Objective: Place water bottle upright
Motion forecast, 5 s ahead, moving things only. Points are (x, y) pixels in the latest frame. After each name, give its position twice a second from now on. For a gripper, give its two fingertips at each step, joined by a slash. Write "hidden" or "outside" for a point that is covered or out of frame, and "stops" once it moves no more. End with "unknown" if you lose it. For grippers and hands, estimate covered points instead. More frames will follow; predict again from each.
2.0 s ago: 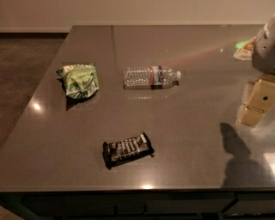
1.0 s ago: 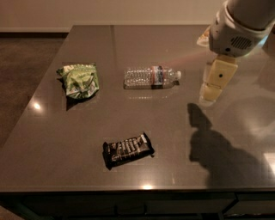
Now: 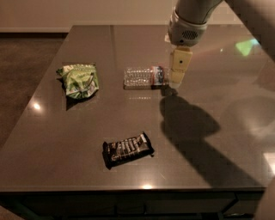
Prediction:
clear plastic water bottle: (152, 77) (152, 77) (152, 77) (152, 77) (152, 77) (153, 76) (155, 70) (158, 60) (160, 49) (158, 43) (157, 42)
robot gripper with yellow fingers: (174, 86)/(166, 40) (170, 89)/(162, 46) (167, 91)/(157, 53) (165, 91)/(155, 54) (162, 91)/(153, 58) (160, 86)/(156, 66) (162, 77)/(159, 61) (165, 68)/(162, 52) (170, 56)/(162, 41) (171, 49)/(158, 33) (171, 46)/(155, 31)

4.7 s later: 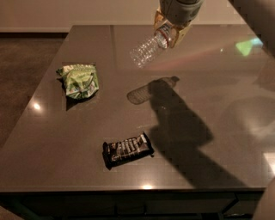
clear plastic water bottle: (157, 42) (157, 42) (159, 41) (155, 39) (152, 35) (151, 34) (150, 34) (148, 33) (148, 30) (148, 28) (150, 26)
robot gripper with yellow fingers: (171, 46)/(156, 31) (171, 46)/(155, 31) (171, 45)/(154, 31) (167, 43)/(148, 29) (163, 40)/(144, 27) (161, 37)/(143, 25) (161, 36)/(143, 24) (158, 32)/(140, 25) (156, 27)/(140, 24) (157, 23)/(140, 23) (158, 19)/(141, 23)

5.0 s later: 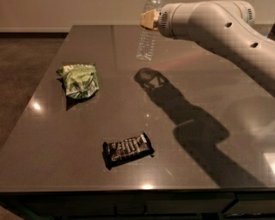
clear plastic water bottle: (150, 26) (150, 26) (153, 25) (157, 31) (159, 36) (160, 42) (160, 47) (161, 48) (161, 49) stops
robot gripper with yellow fingers: (158, 19)/(141, 23) (158, 19)/(142, 22) (161, 17)/(144, 21) (165, 22)/(148, 28) (167, 27)/(149, 34) (168, 32)/(150, 39) (169, 37)/(151, 44) (170, 37)/(152, 44) (174, 38)/(149, 47) (179, 38)/(144, 51) (184, 39)/(139, 55)

